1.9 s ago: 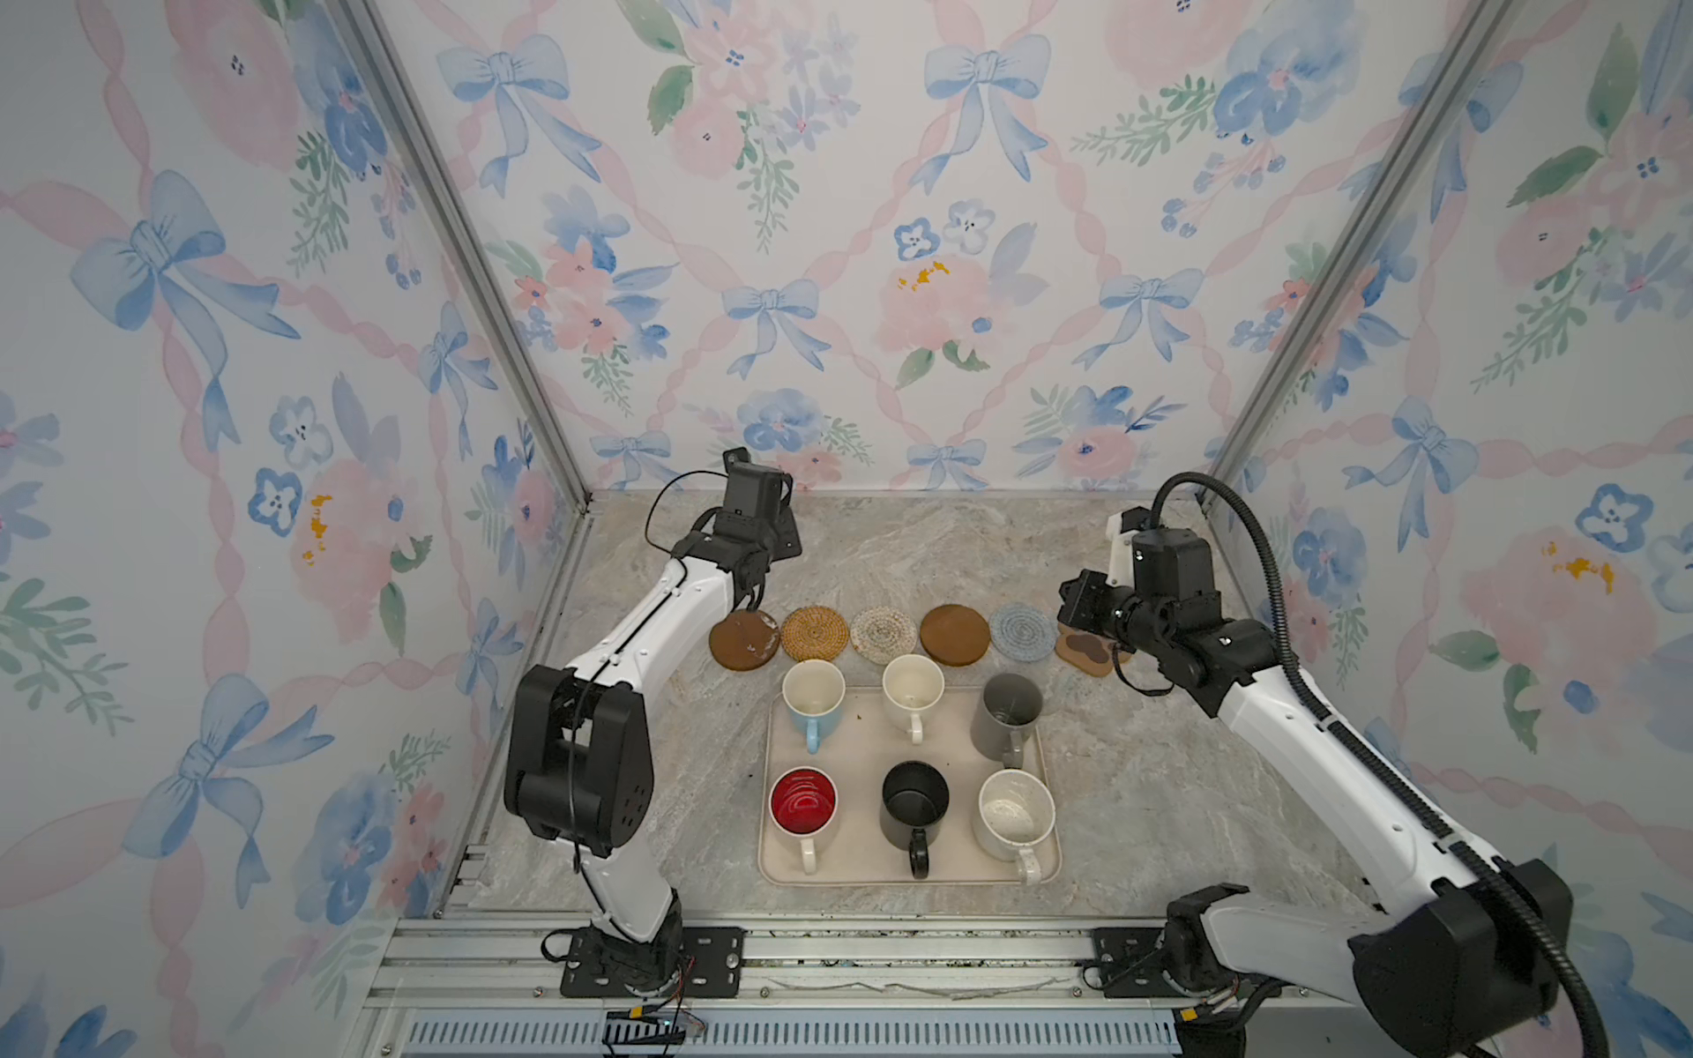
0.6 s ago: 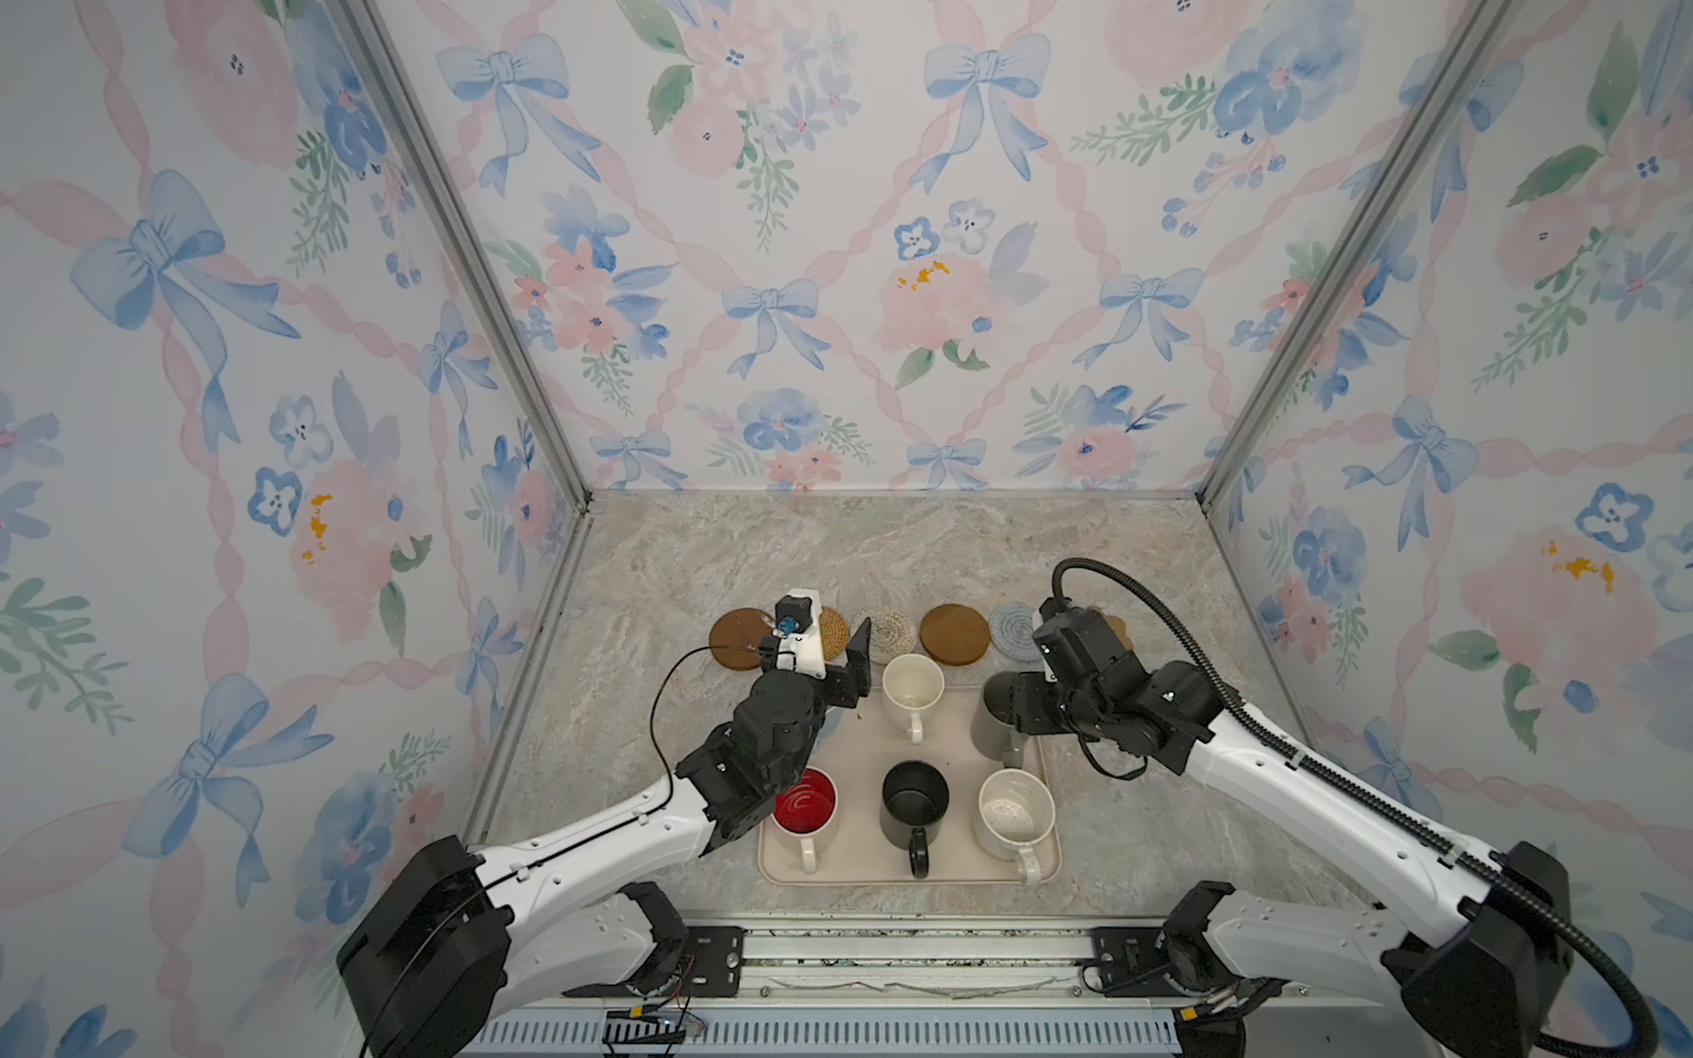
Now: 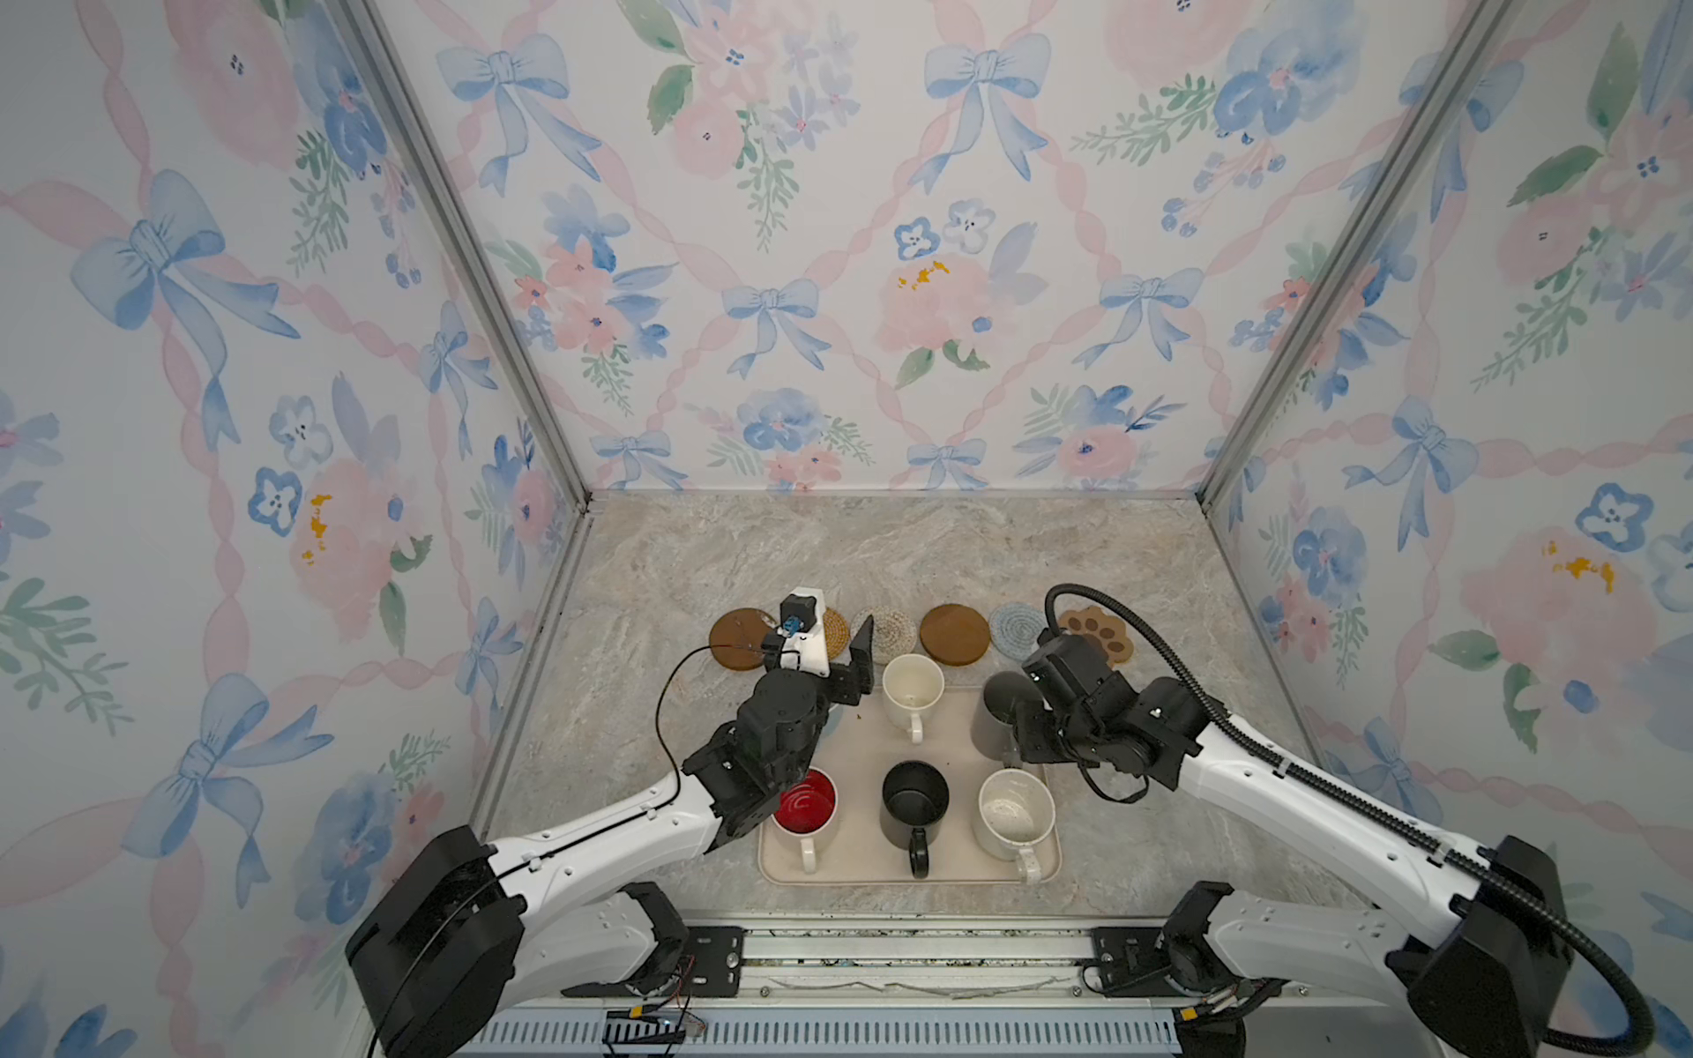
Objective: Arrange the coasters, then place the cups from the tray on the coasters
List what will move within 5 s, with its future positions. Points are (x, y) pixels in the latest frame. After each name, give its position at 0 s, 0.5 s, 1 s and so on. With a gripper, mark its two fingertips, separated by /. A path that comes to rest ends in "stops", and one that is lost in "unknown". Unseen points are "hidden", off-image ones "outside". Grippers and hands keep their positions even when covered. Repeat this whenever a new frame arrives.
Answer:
grey mug: (1005, 717) (1005, 717) (1005, 717) (1005, 714) (1006, 710) (1017, 695) (1070, 646) (1111, 623) (1108, 611) stops
robot's right gripper: (1014, 732)/(1047, 730) (999, 735)/(1029, 734) (996, 739)/(1019, 739) (1003, 738)/(1011, 738) (1009, 732)/(1017, 732) (1022, 720)/(1030, 719) (1067, 678)/(1075, 679) (1112, 649)/(1119, 651) (1110, 631)/(1117, 633) stops

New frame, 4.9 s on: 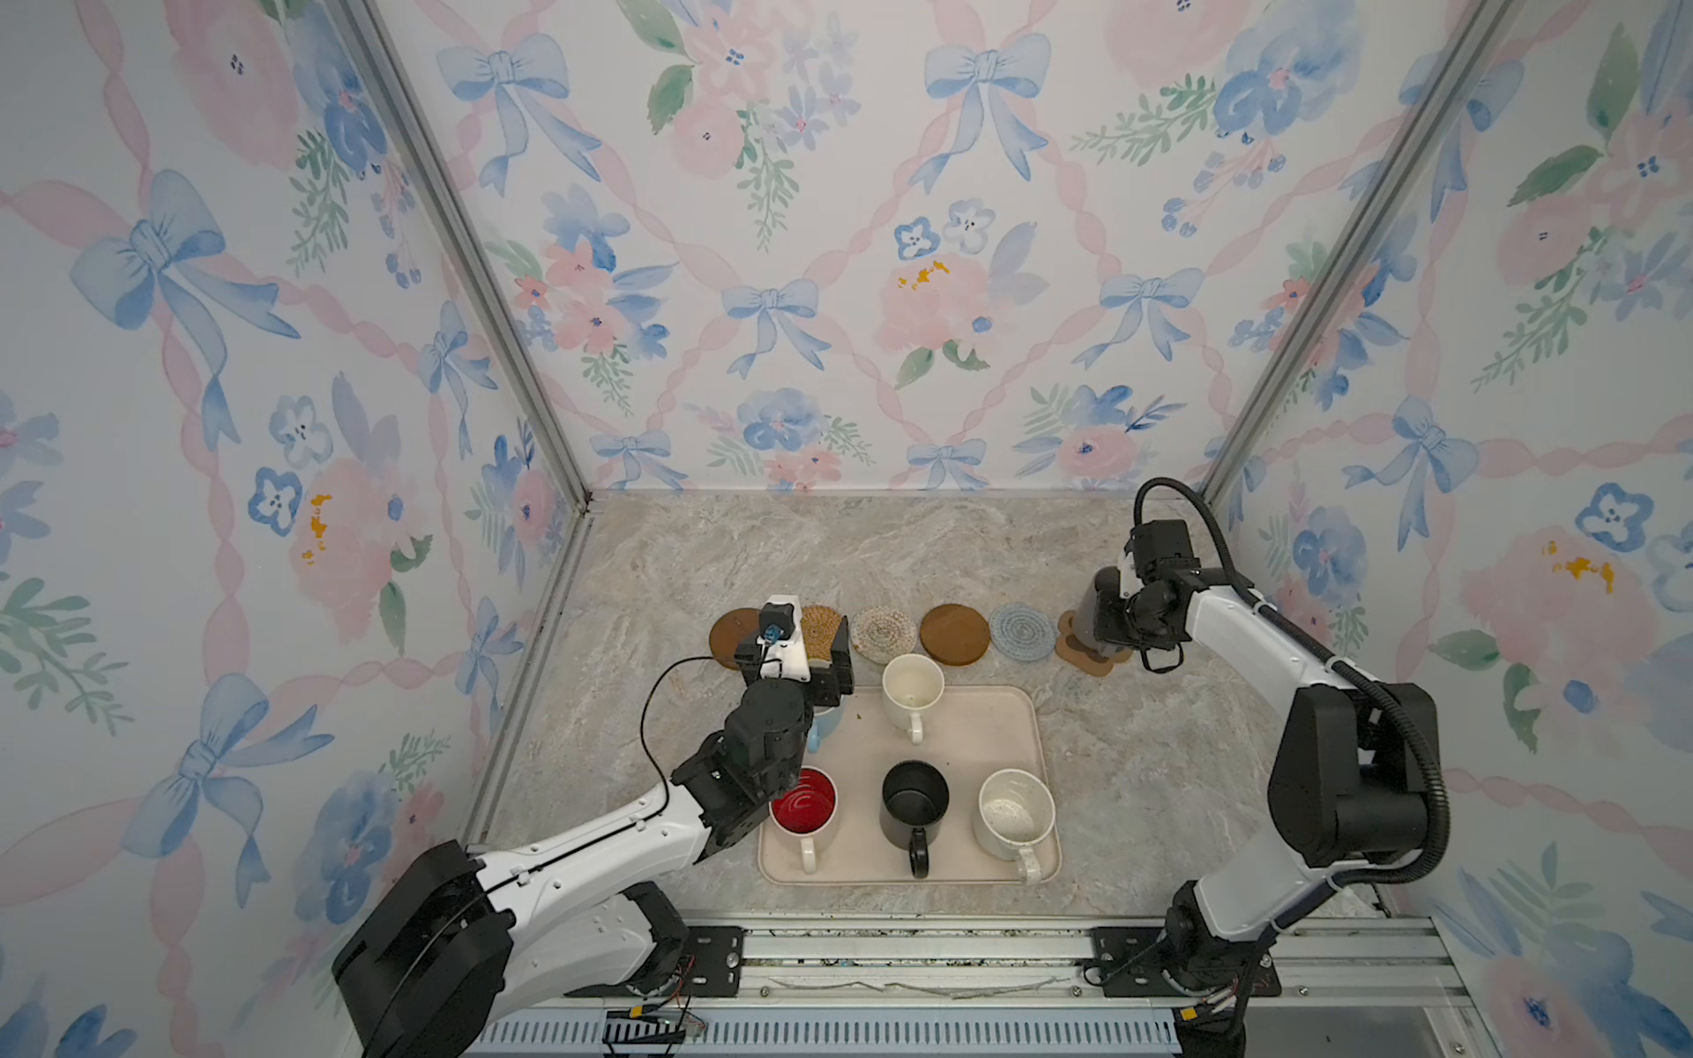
robot's left gripper: (778, 617)/(843, 620) (775, 617)/(840, 620) (772, 617)/(837, 619) (761, 615)/(827, 616) (768, 620)/(831, 622) (770, 689)/(823, 692) (780, 724)/(828, 728) (791, 732)/(829, 736) (791, 736)/(823, 738) (790, 734)/(819, 736) (793, 729)/(809, 730)
robot's right gripper: (1103, 630)/(1110, 631) (1097, 632)/(1104, 633) (1089, 630)/(1111, 633) (1109, 594)/(1149, 597) (1105, 592)/(1144, 603) (1068, 597)/(1106, 605) (1054, 595)/(1091, 603) (1045, 598)/(1081, 605) stops

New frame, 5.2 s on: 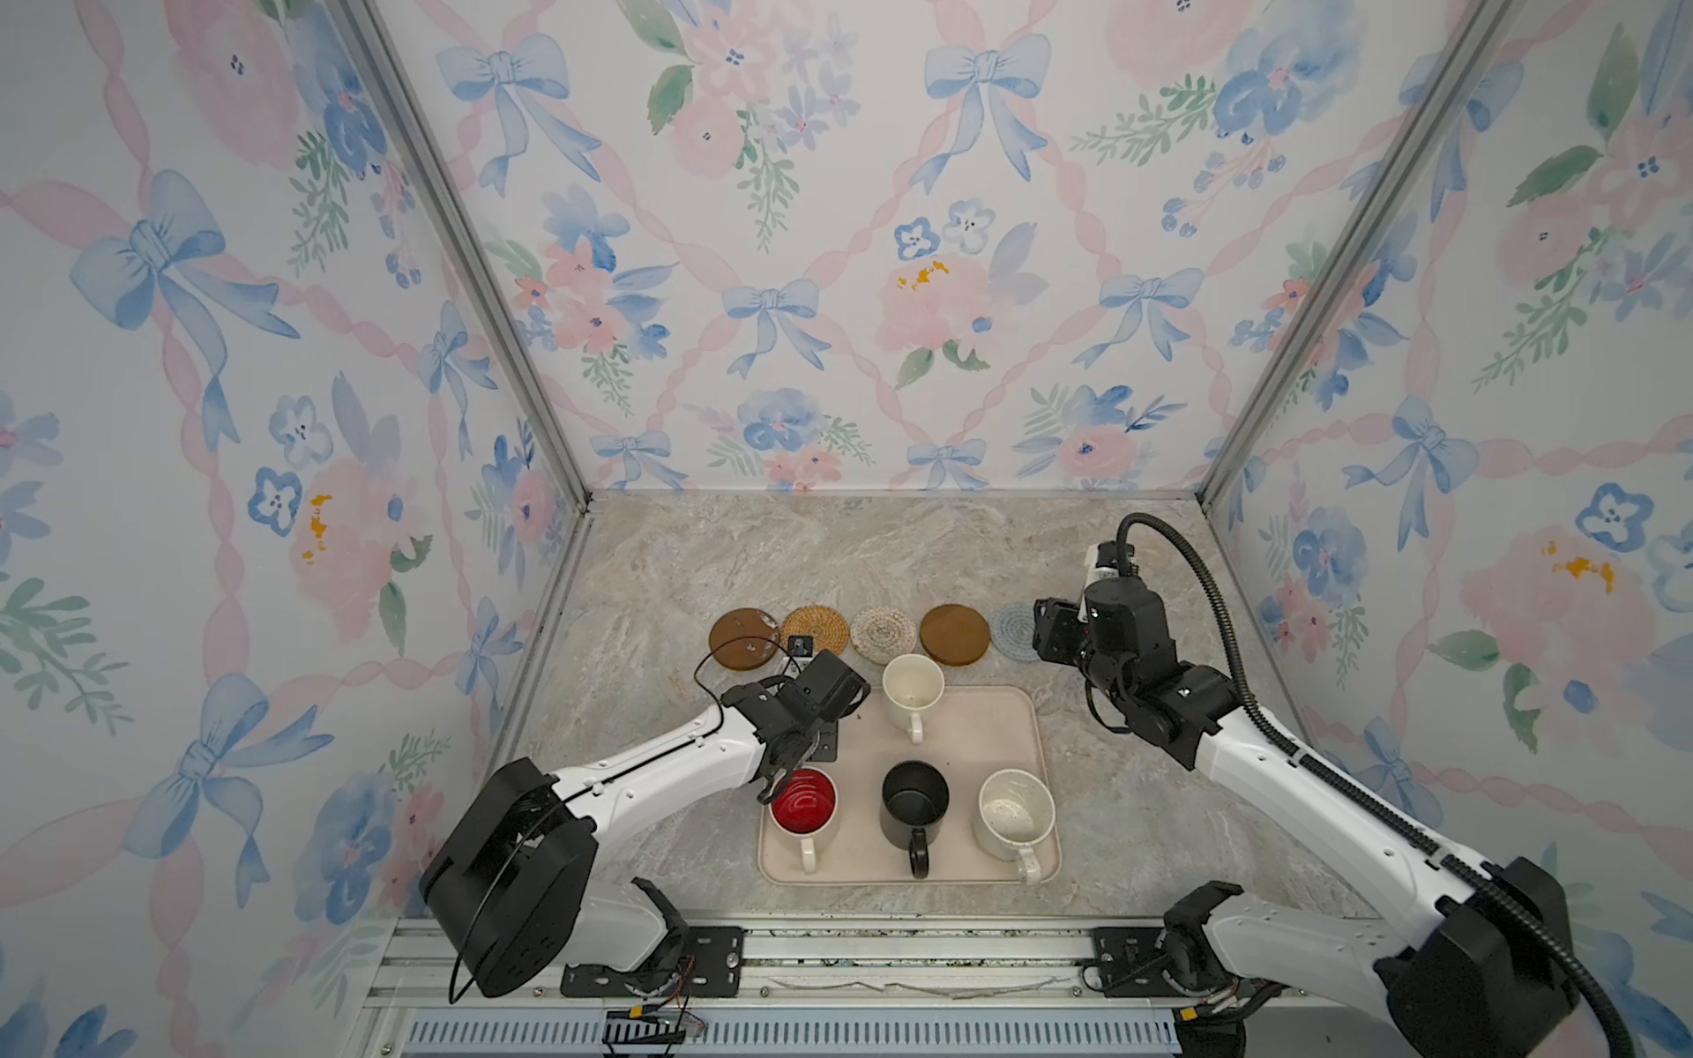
robot's left gripper: (798, 729)/(803, 730) (790, 724)/(794, 724) (759, 669)/(763, 668) (741, 651)/(745, 651) (738, 652)/(742, 652) (739, 649)/(743, 648) (738, 649)/(747, 647) (735, 644)/(753, 641) (724, 614)/(745, 609) (770, 627)/(802, 621) (783, 624)/(815, 619)
robot's right gripper: (1037, 604)/(1073, 611) (1037, 605)/(1071, 611) (1028, 608)/(1062, 614) (1024, 609)/(1057, 615) (1023, 607)/(1056, 613) (1023, 608)/(1056, 613) (1023, 608)/(1056, 614) (1023, 609)/(1056, 614) (1004, 601)/(1041, 603) (947, 667)/(986, 661) (906, 729)/(943, 718)

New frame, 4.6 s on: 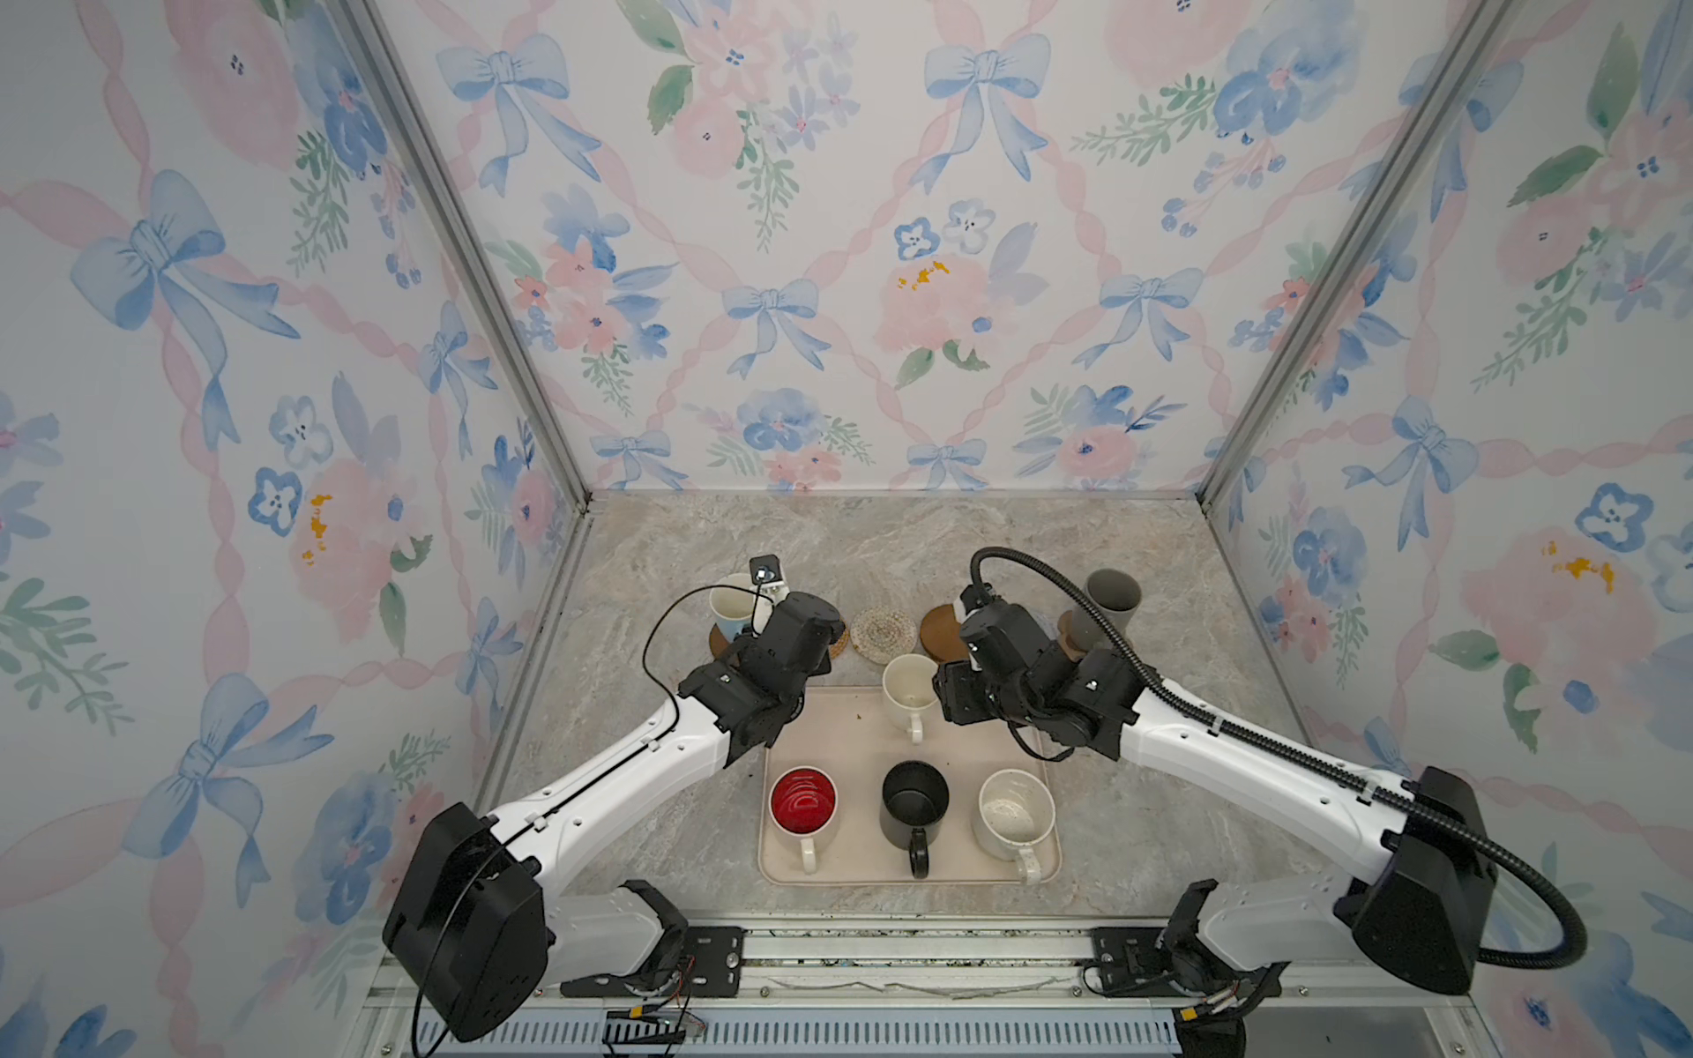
cream mug: (913, 693) (913, 693) (913, 693) (913, 693) (913, 689) (913, 677) (971, 620) (1020, 584) (1023, 588) (1024, 596) (1025, 603)
robot's right gripper: (933, 684)/(971, 677) (906, 731)/(942, 721) (901, 737)/(933, 729) (898, 732)/(926, 726) (914, 724)/(920, 723) (921, 716)/(928, 714) (974, 638)/(981, 637) (1035, 601)/(1042, 601) (1030, 610)/(1037, 610) (1023, 618)/(1030, 618) (1024, 625)/(1031, 625)

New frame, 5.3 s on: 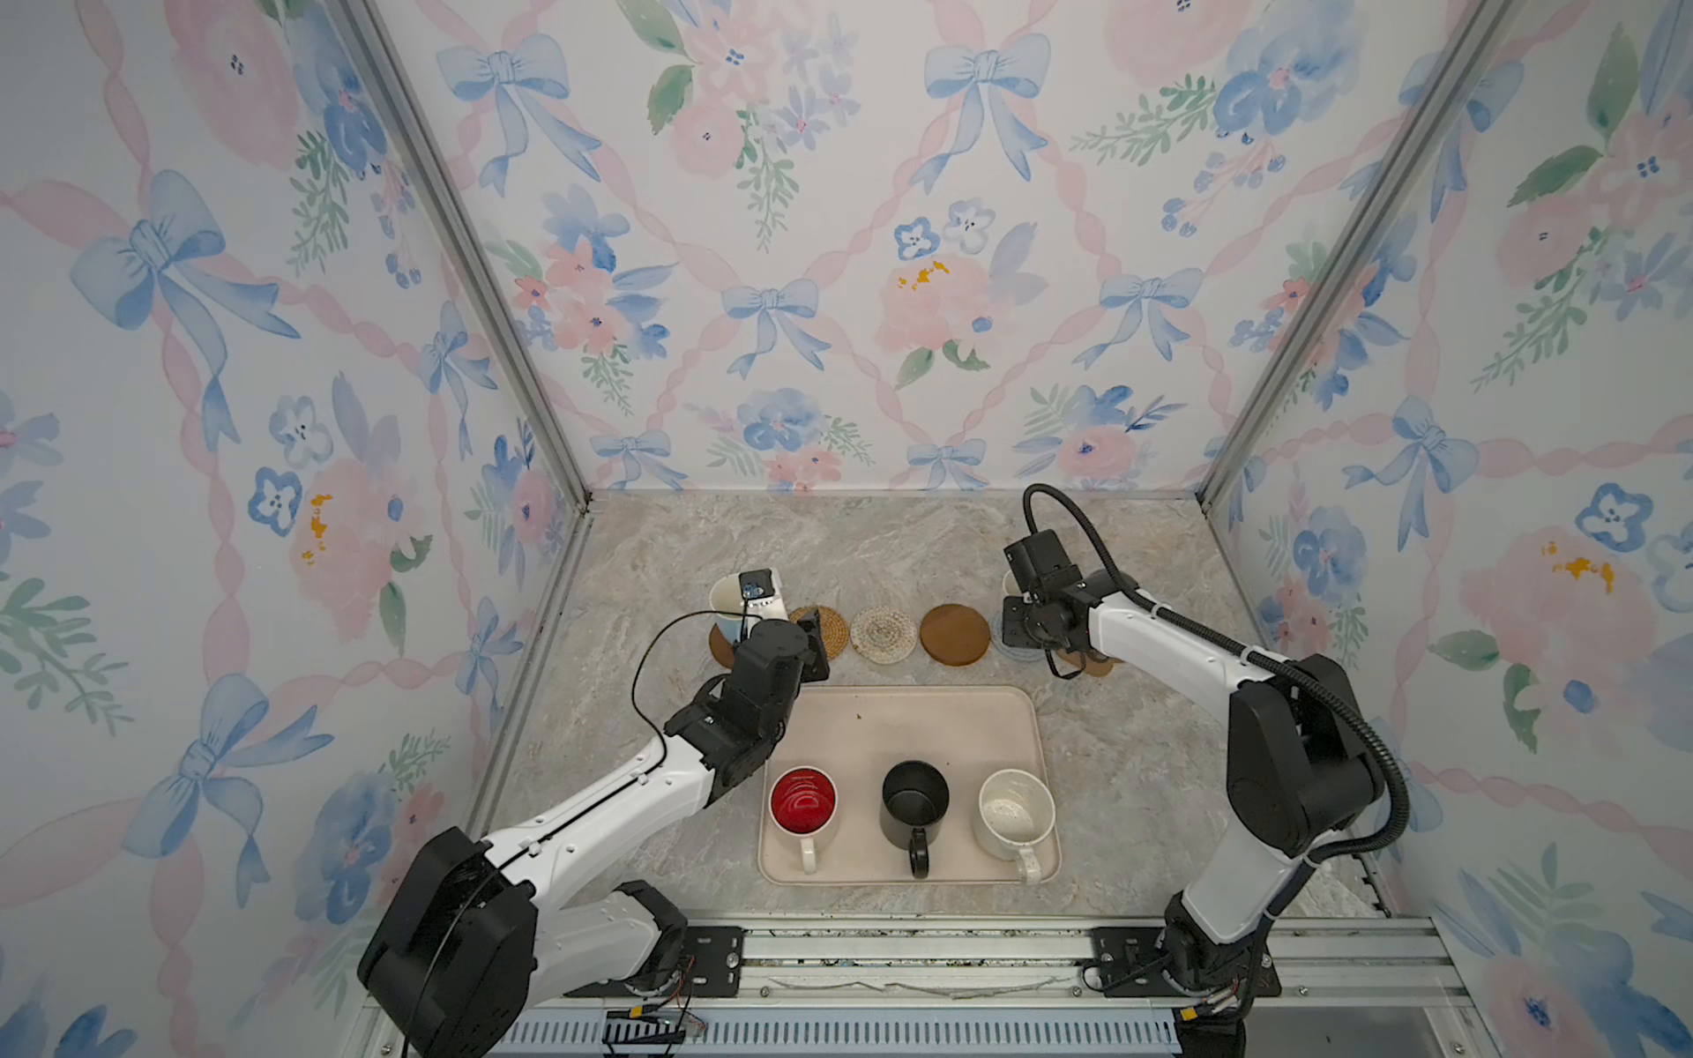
robot's left gripper: (782, 618)/(814, 613) (780, 618)/(812, 613) (780, 618)/(812, 613) (780, 618)/(812, 613) (777, 618)/(809, 613) (773, 620)/(805, 615) (772, 621)/(804, 616) (769, 625)/(803, 620) (804, 635)/(838, 635) (811, 729)/(837, 732) (805, 795)/(826, 797)
robot's right gripper: (1026, 626)/(1032, 626) (1026, 630)/(1032, 631) (1026, 631)/(1032, 631) (1021, 630)/(1035, 631) (1018, 633)/(1041, 635) (1014, 625)/(1046, 628) (1025, 626)/(1063, 631) (1031, 628)/(1073, 633) (1034, 599)/(1079, 606) (1010, 594)/(1054, 601) (997, 596)/(1039, 602)

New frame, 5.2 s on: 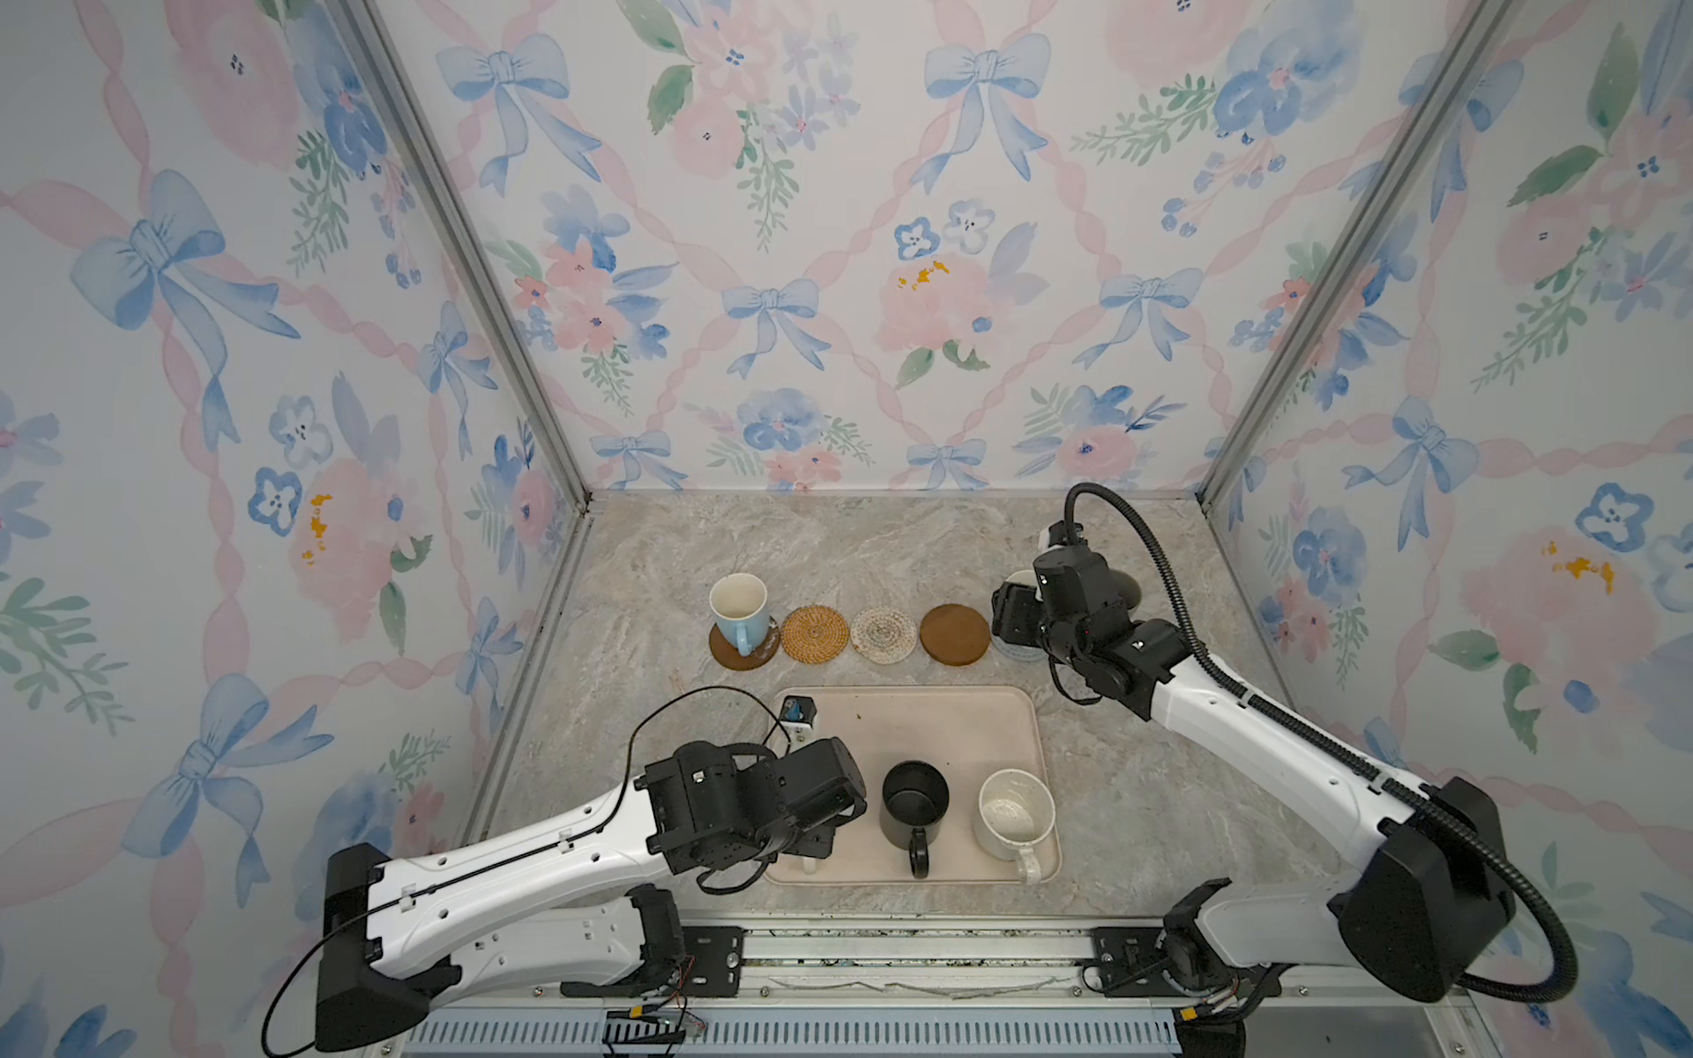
robot's left gripper: (799, 814)/(821, 816) (782, 855)/(810, 857) (784, 857)/(822, 858) (782, 859)/(815, 858) (785, 853)/(812, 852) (788, 848)/(809, 847) (786, 850)/(797, 850) (790, 843)/(797, 843) (806, 813)/(813, 812) (815, 773)/(822, 773) (816, 720)/(823, 720)

